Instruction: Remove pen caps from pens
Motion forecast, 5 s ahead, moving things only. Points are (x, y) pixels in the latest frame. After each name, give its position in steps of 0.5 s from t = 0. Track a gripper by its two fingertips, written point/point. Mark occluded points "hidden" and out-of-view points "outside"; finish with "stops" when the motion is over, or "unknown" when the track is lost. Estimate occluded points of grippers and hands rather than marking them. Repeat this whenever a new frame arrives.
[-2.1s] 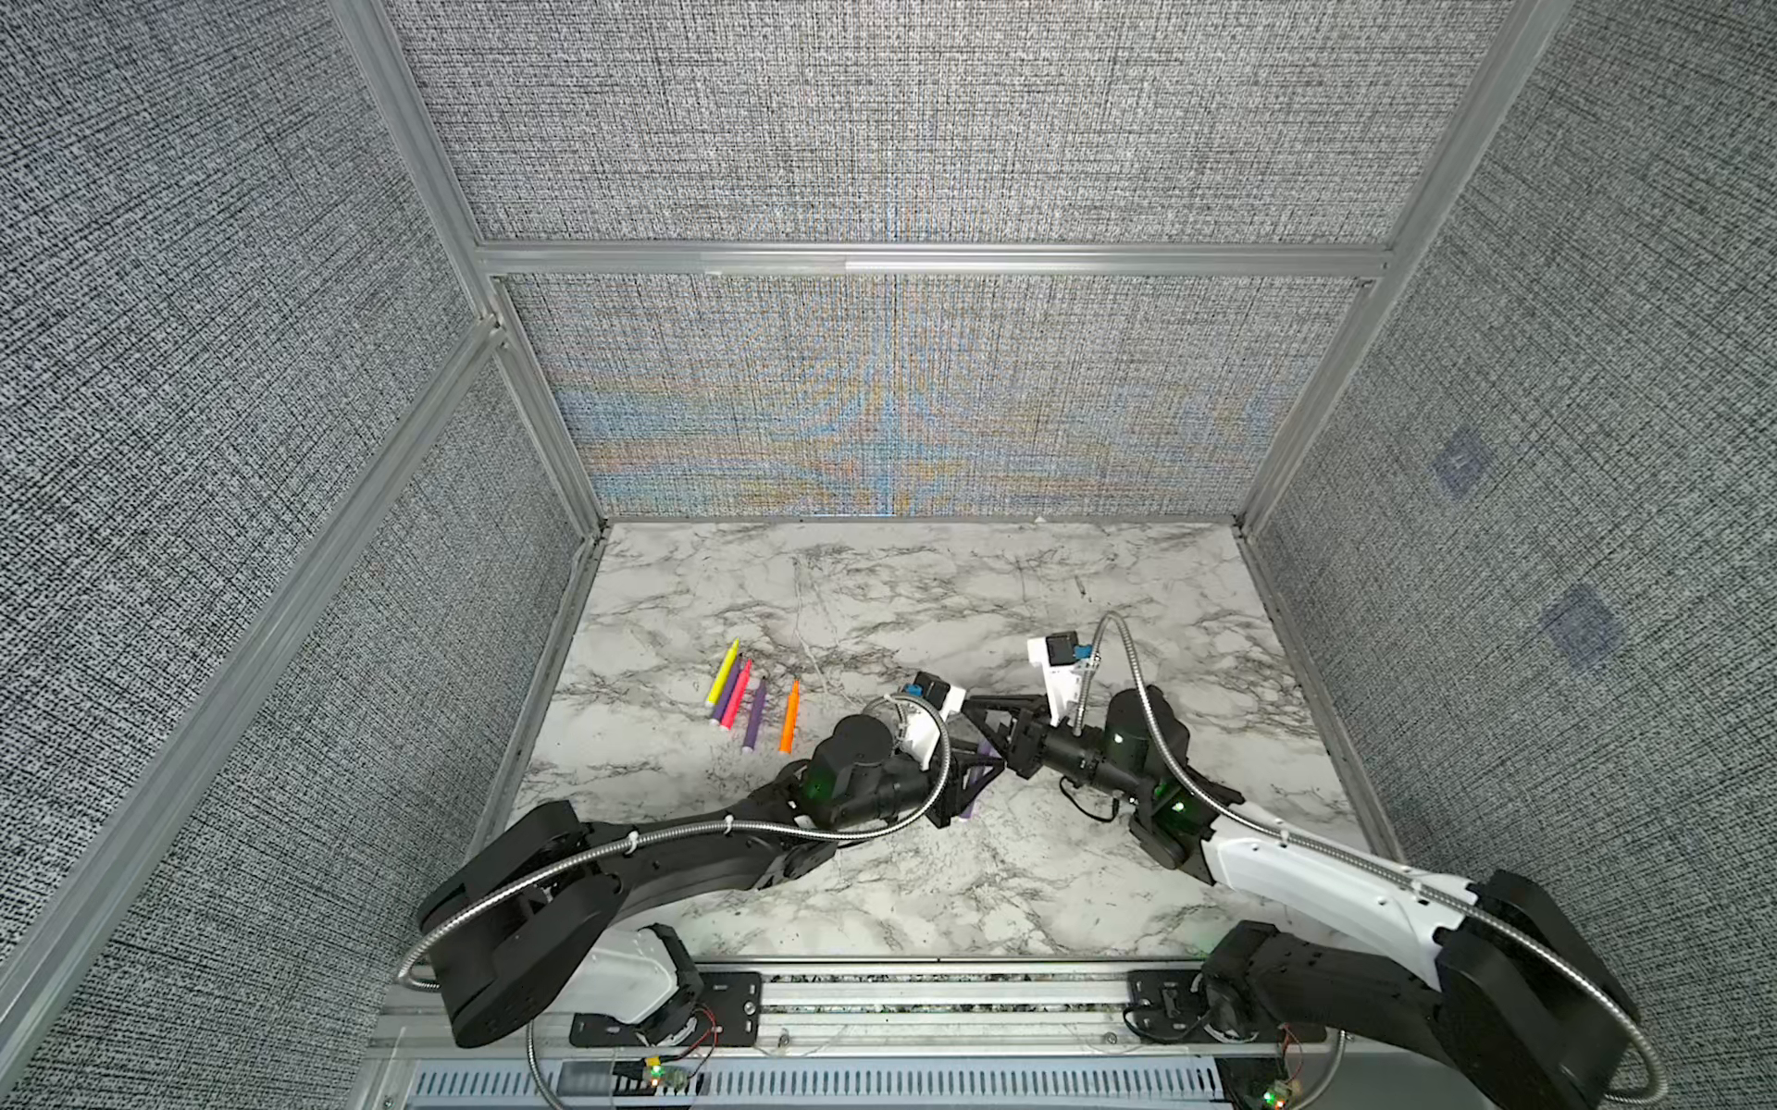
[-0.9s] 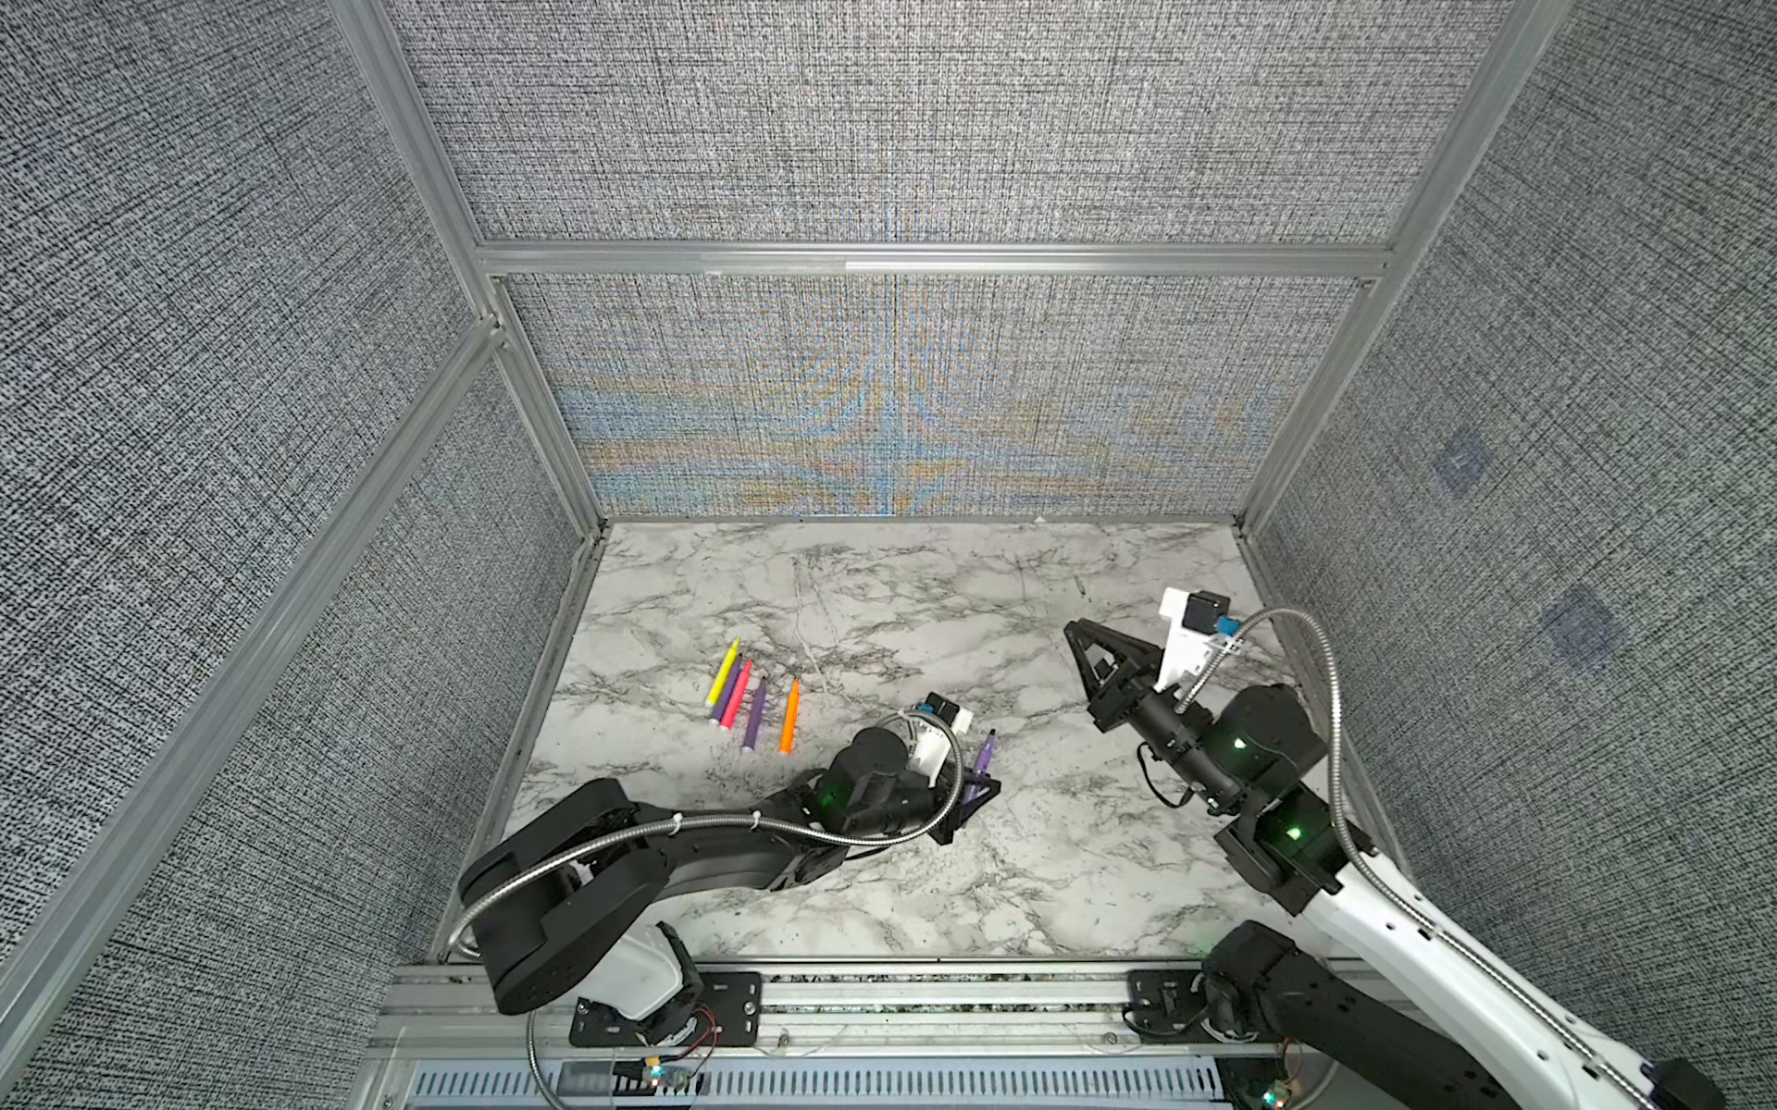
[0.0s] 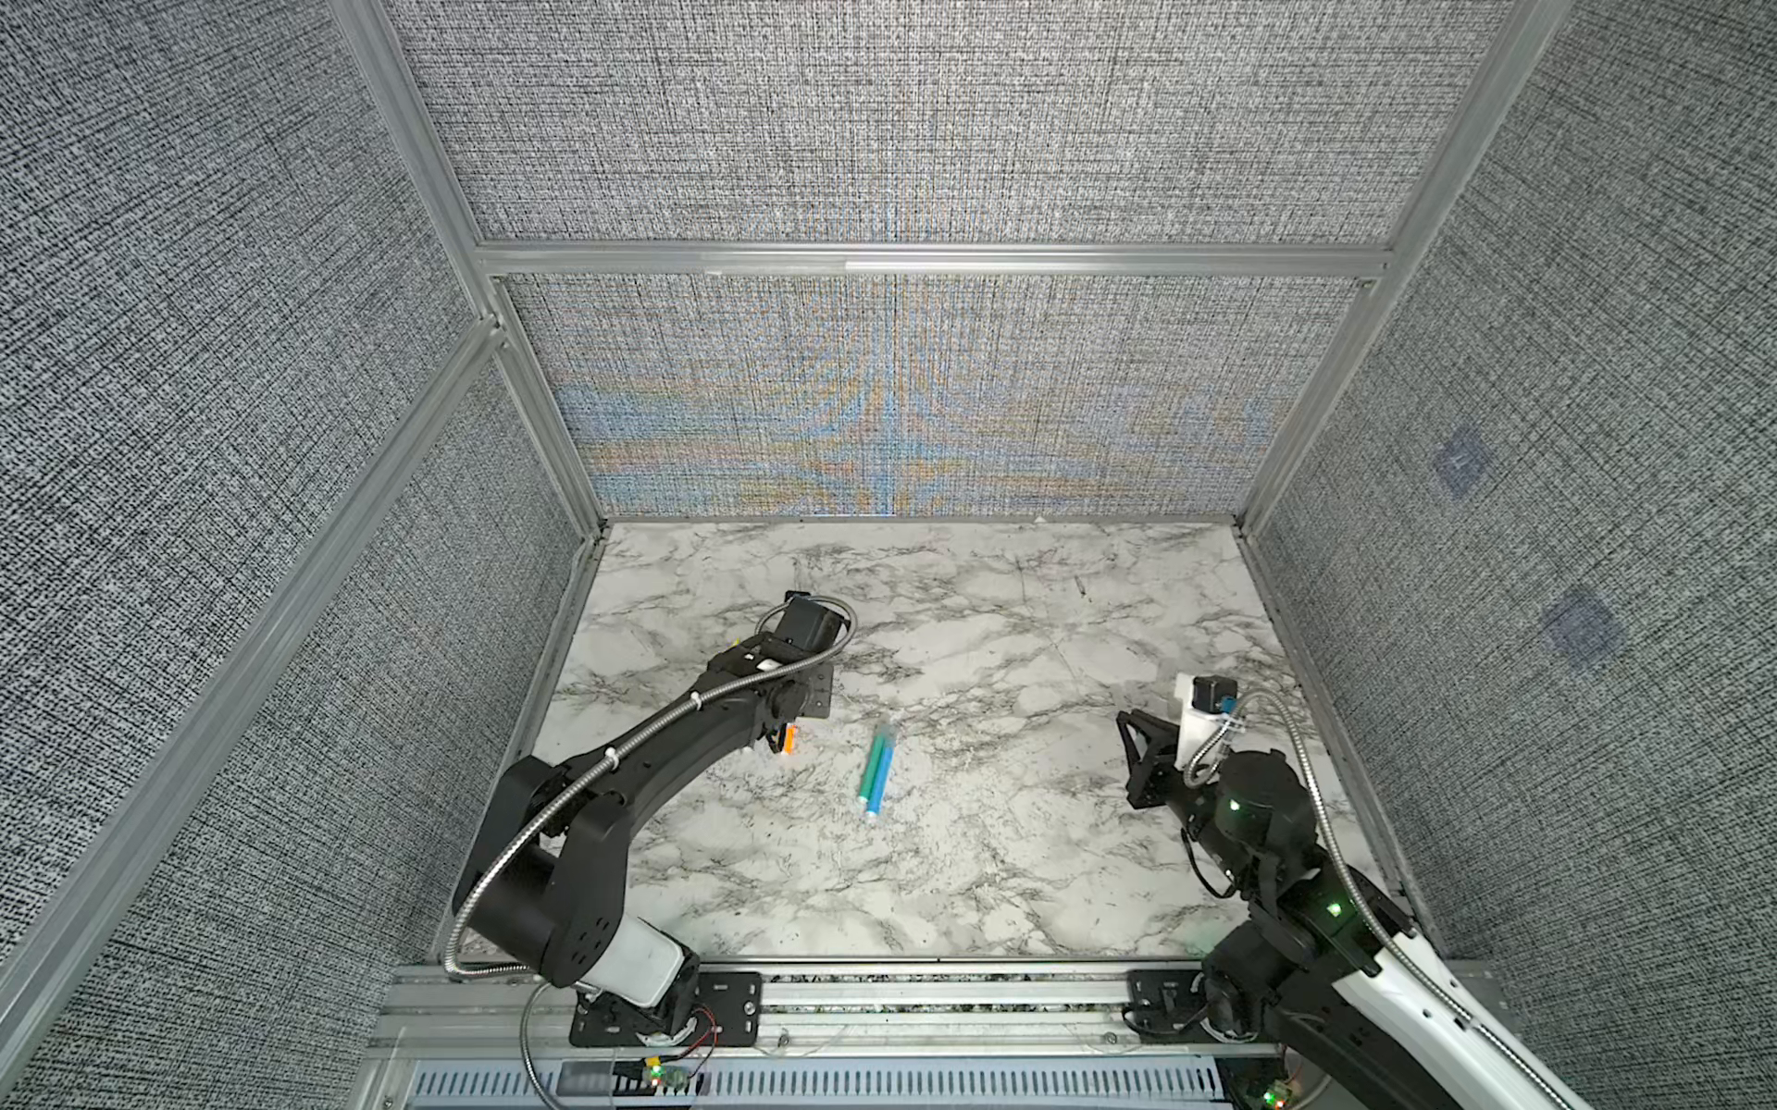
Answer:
left gripper: (794, 685)/(805, 688) (773, 702)/(784, 704) (765, 709)/(776, 712) (761, 710)/(775, 713) (761, 710)/(775, 713) (756, 705)/(780, 708) (761, 700)/(791, 705) (771, 698)/(804, 704) (792, 710)/(825, 716) (810, 727)/(843, 735) (839, 746)/(869, 755)
right gripper: (1127, 710)/(1116, 716) (1130, 715)/(1118, 721) (1130, 716)/(1119, 721) (1132, 718)/(1121, 724) (1135, 719)/(1124, 727) (1130, 719)/(1119, 724) (1133, 683)/(1123, 697) (1138, 656)/(1130, 678) stops

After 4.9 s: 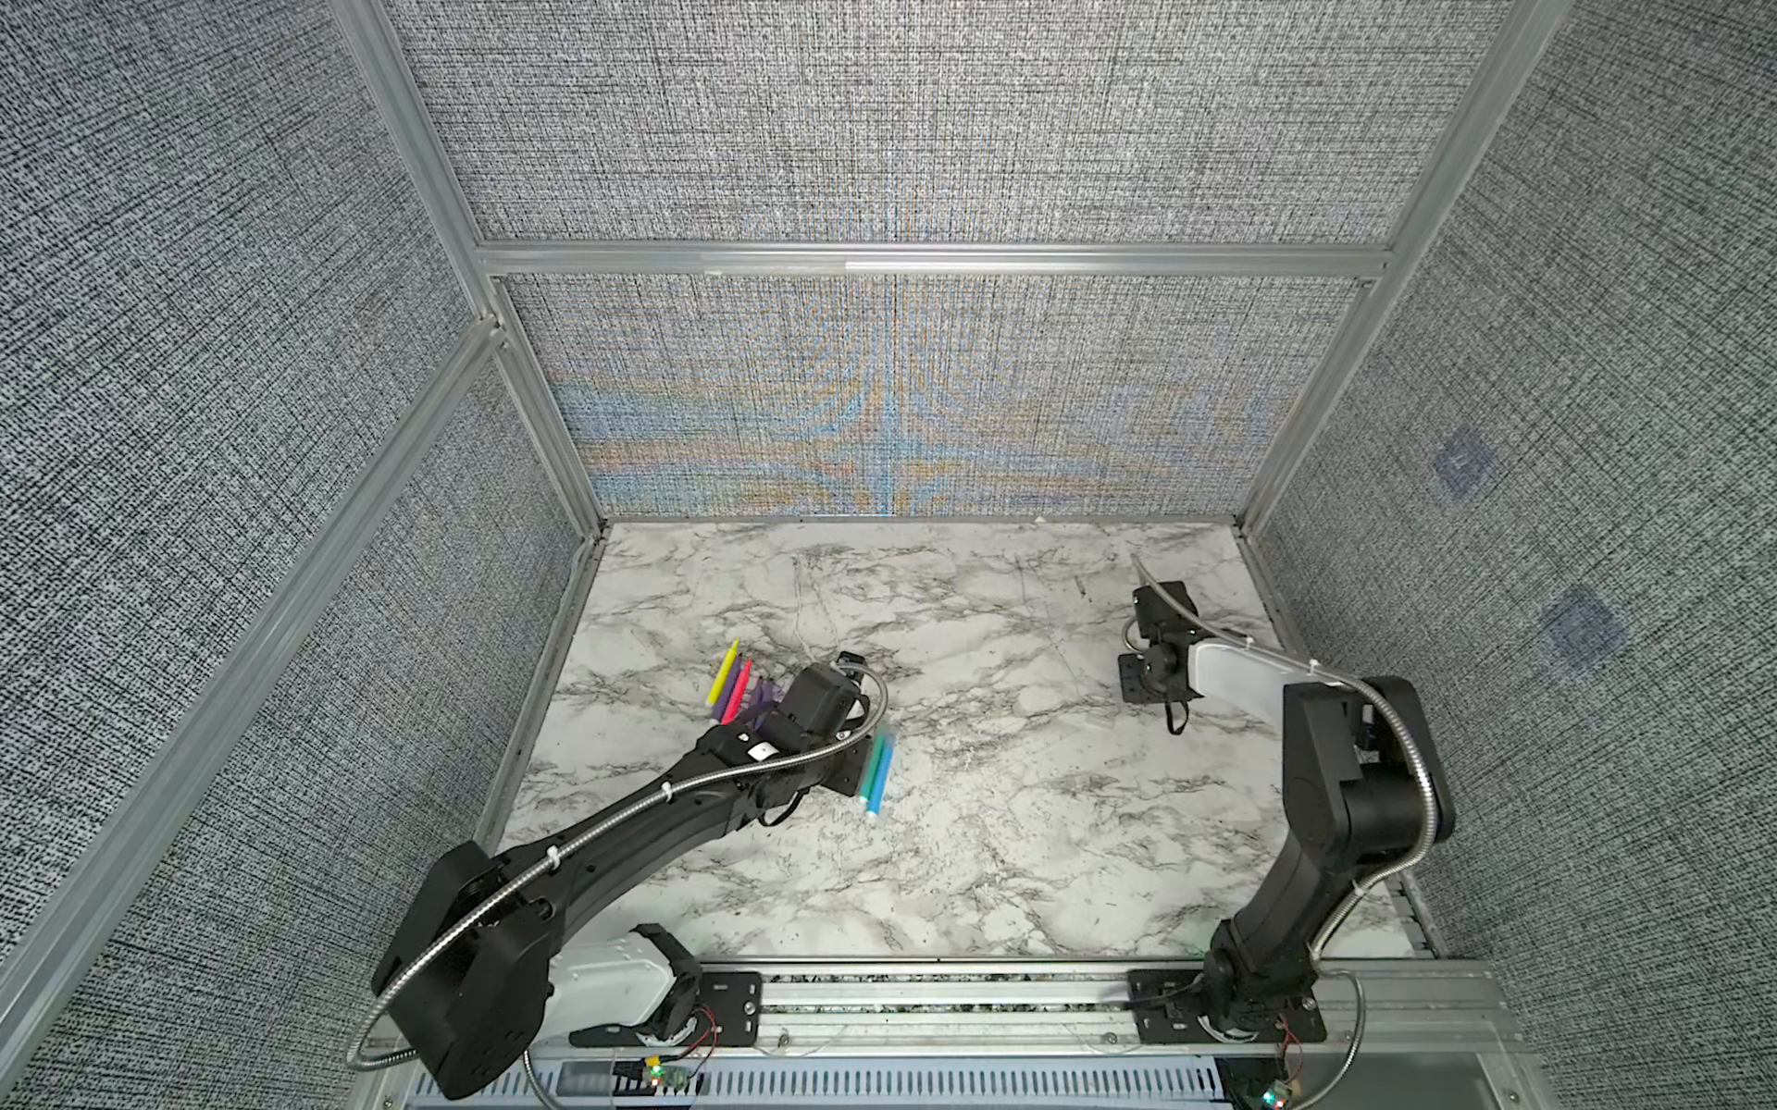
left gripper: (825, 741)/(858, 749) (847, 755)/(878, 764) (852, 762)/(880, 768) (856, 763)/(879, 768) (862, 763)/(878, 766) (861, 753)/(875, 757) (879, 746)/(893, 751) (891, 750)/(904, 757) (900, 760)/(911, 769) stops
right gripper: (1141, 666)/(1133, 688) (1137, 659)/(1126, 679) (1134, 656)/(1122, 675) (1133, 655)/(1122, 674) (1133, 655)/(1122, 674) (1112, 663)/(1101, 682) (1036, 691)/(1022, 704) (977, 701)/(963, 715) (930, 699)/(916, 719) (914, 699)/(900, 716) (901, 696)/(890, 710)

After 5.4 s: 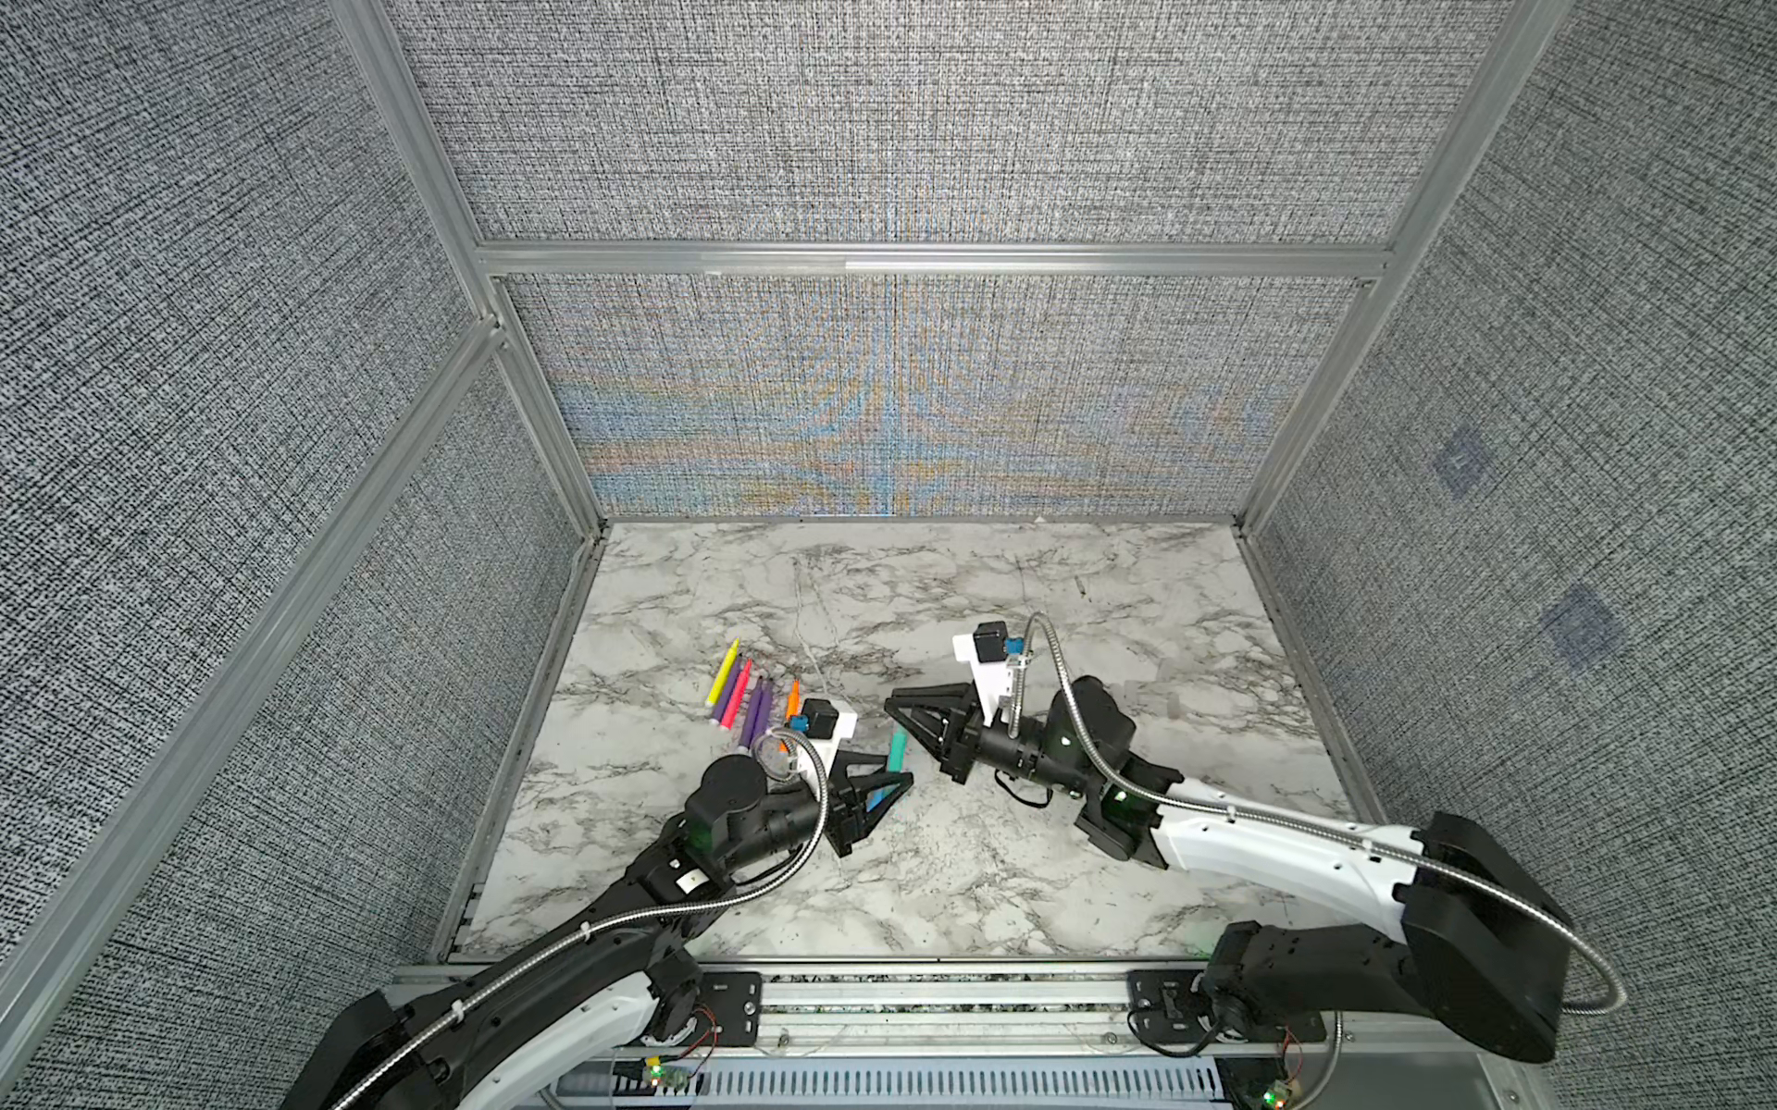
green pen: (894, 766) (897, 766) (902, 755) (869, 705) hidden hidden hidden hidden hidden hidden (811, 719)
left gripper: (900, 771)/(914, 780) (902, 771)/(916, 780) (902, 774)/(916, 780) (866, 721)/(880, 727) (846, 721)/(860, 726) (826, 721)/(839, 725) (805, 721)/(819, 724) (796, 715)/(823, 719) (807, 724)/(840, 732) (842, 754)/(875, 765) (859, 763)/(890, 774)
right gripper: (891, 694)/(883, 705) (897, 691)/(888, 702) (938, 624)/(927, 641) (1075, 630)/(1061, 644) (1097, 660)/(1083, 671) (1119, 689)/(1105, 697) (1141, 719)/(1127, 724) (1120, 724)/(1106, 735) (1096, 716)/(1083, 732) (1073, 692)/(1062, 711) (1073, 677)/(1065, 697)

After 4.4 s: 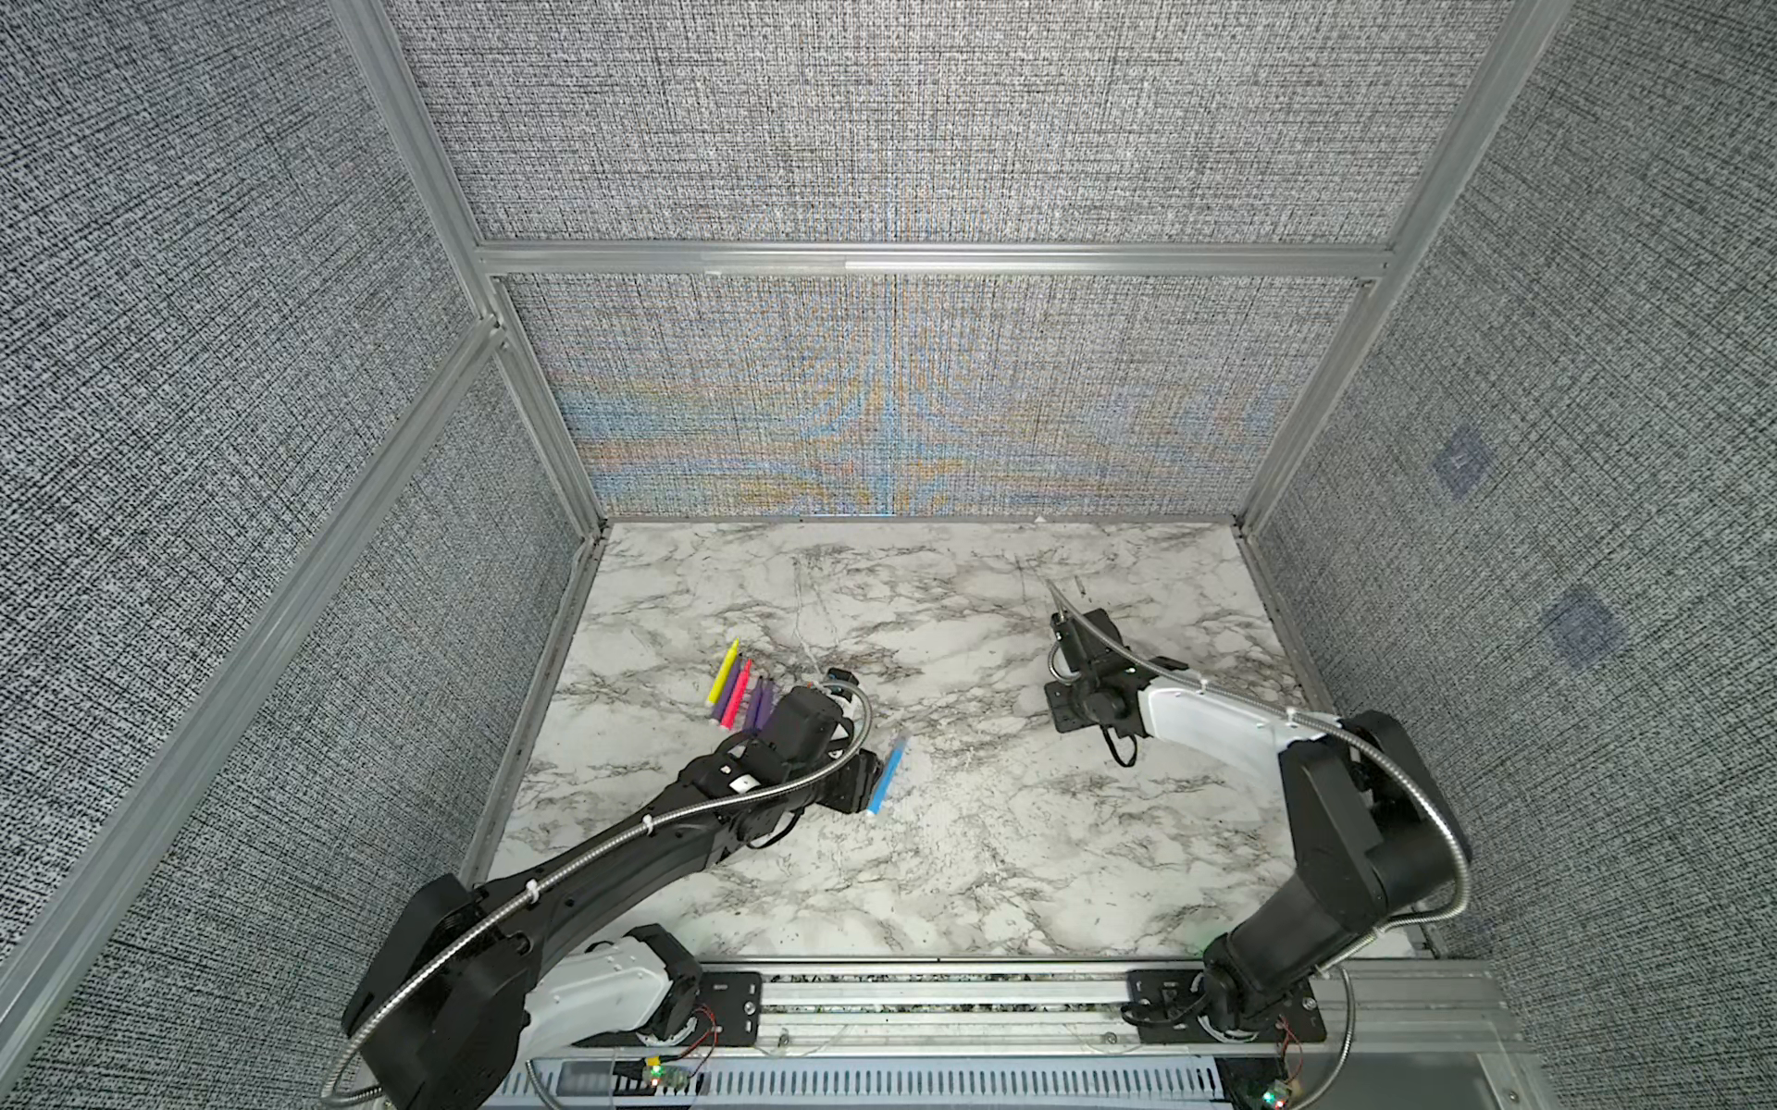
blue pen: (886, 777) (886, 777) hidden (886, 777) (886, 777) (894, 772) hidden hidden (914, 774) (925, 790) (932, 789)
left gripper: (839, 752)/(872, 763) (858, 763)/(888, 774) (866, 763)/(896, 774) (871, 766)/(900, 776) (877, 769)/(898, 775) (888, 760)/(903, 766) (889, 758)/(903, 764) (892, 765)/(906, 771) (903, 773)/(917, 778) (916, 792)/(930, 800) (928, 783)/(940, 791)
right gripper: (1072, 694)/(1061, 713) (1077, 683)/(1069, 702) (1069, 670)/(1061, 689) (1069, 670)/(1061, 690) (1069, 663)/(1059, 683) (1067, 661)/(1055, 679) (1063, 662)/(1049, 678) (1060, 660)/(1046, 674) (1058, 660)/(1044, 670) (1029, 707)/(1004, 720) (980, 721)/(959, 741)

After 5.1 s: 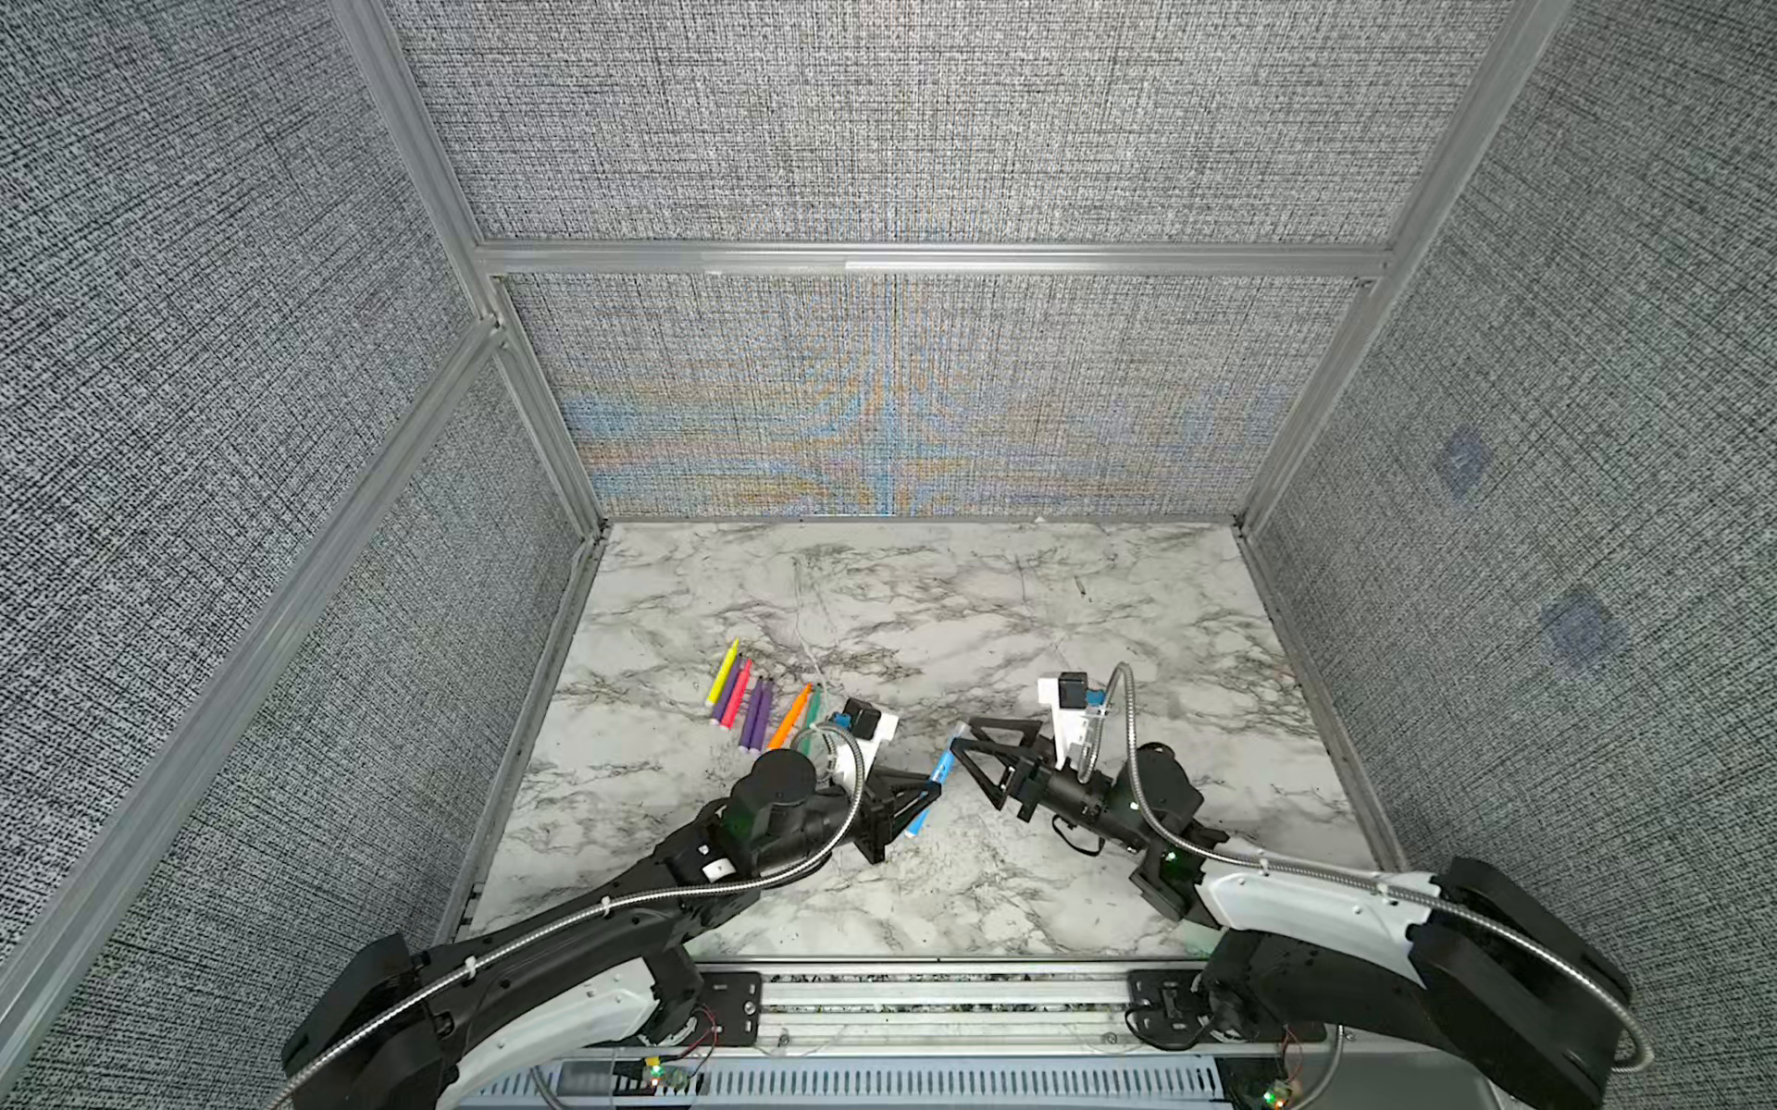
blue pen: (933, 788) (930, 793) (926, 790) (921, 786) (911, 766) (883, 724) hidden hidden (830, 754) stops
left gripper: (930, 780)/(941, 788) (927, 786)/(938, 794) (929, 789)/(941, 797) (935, 790)/(949, 797) (924, 774)/(938, 780) (888, 732)/(905, 738) (838, 721)/(854, 726) (827, 746)/(841, 749) (821, 749)/(842, 753) (811, 733)/(841, 739) (794, 718)/(837, 725)
right gripper: (969, 721)/(950, 744) (942, 721)/(932, 738) (933, 722)/(924, 735) (927, 707)/(916, 719) (981, 653)/(966, 670) (1108, 688)/(1091, 705) (1113, 737)/(1097, 750) (1080, 746)/(1066, 760) (1078, 741)/(1064, 757) (1075, 728)/(1061, 746) (1058, 713)/(1046, 734)

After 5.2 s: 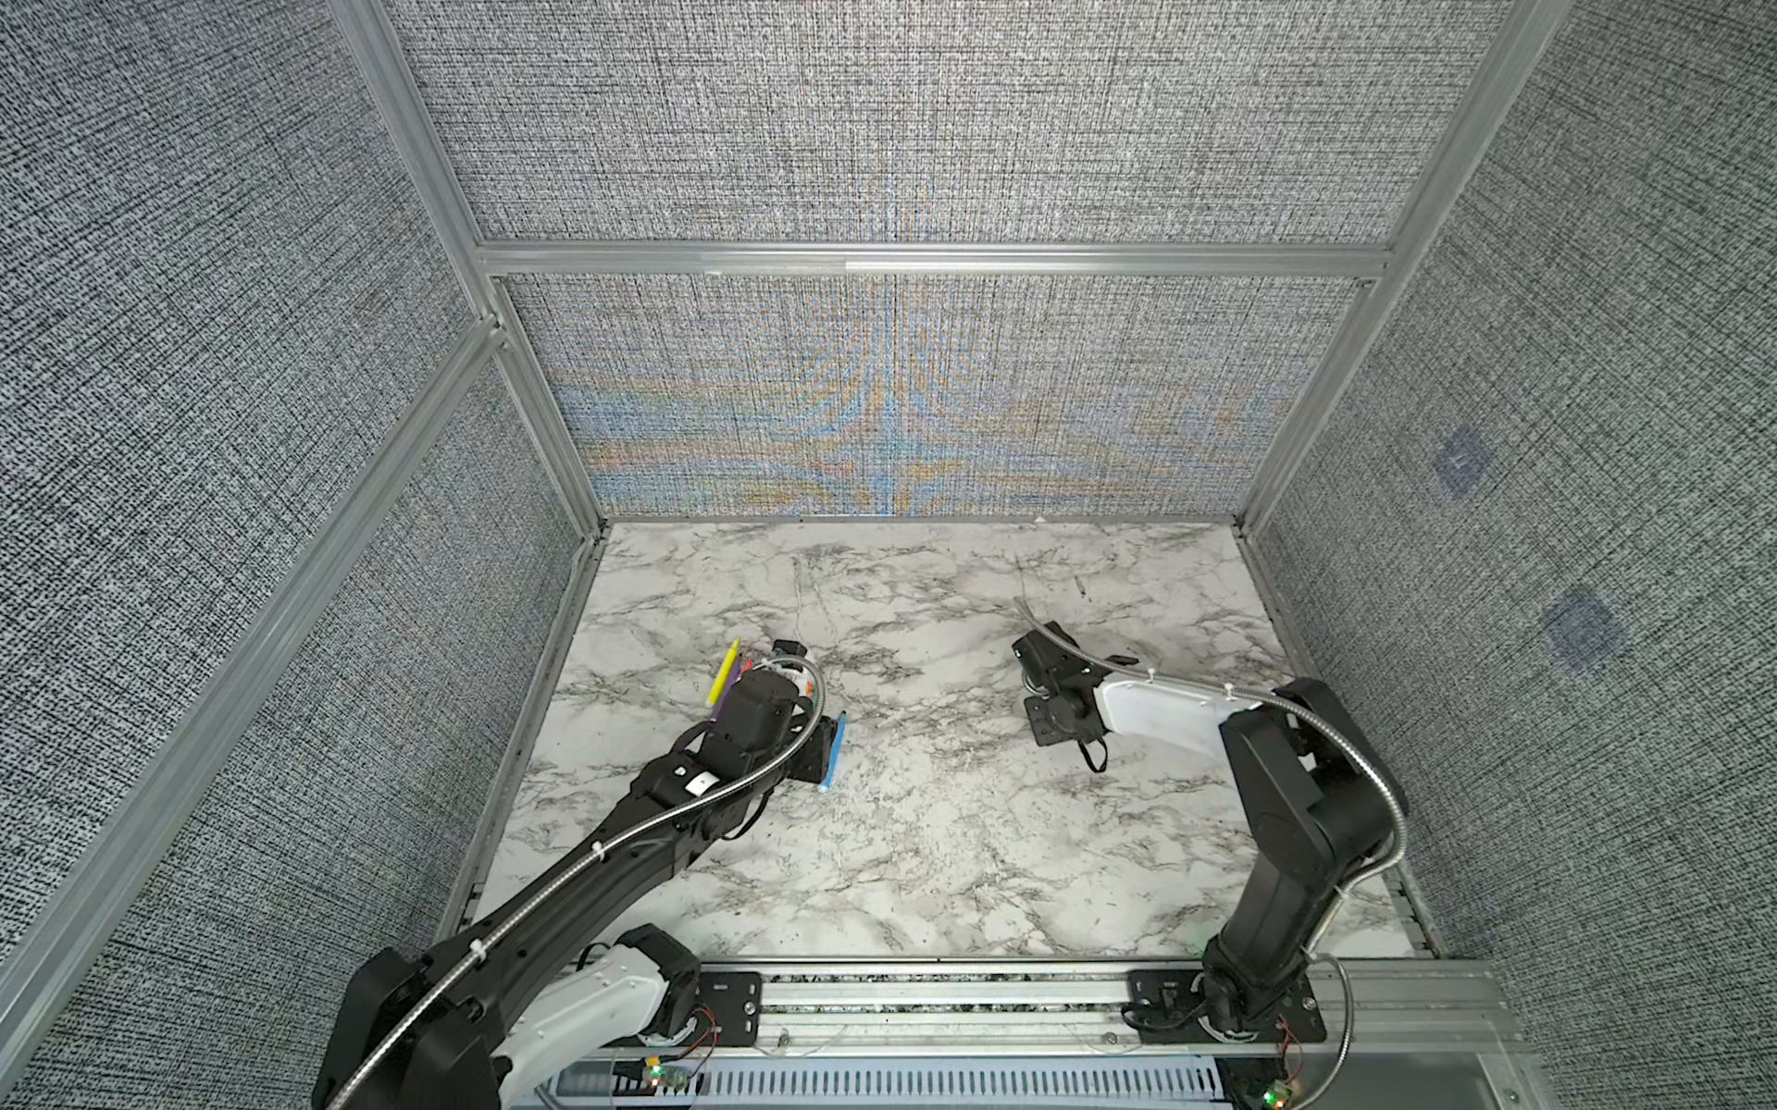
left gripper: (786, 713)/(836, 721) (761, 705)/(833, 719) (695, 700)/(778, 707) (644, 685)/(730, 688) (658, 647)/(730, 644) stops
right gripper: (1049, 708)/(1038, 730) (1049, 705)/(1038, 727) (1119, 677)/(1087, 689) (1238, 688)/(1144, 688) (1230, 685)/(1144, 685) (1222, 669)/(1138, 669) stops

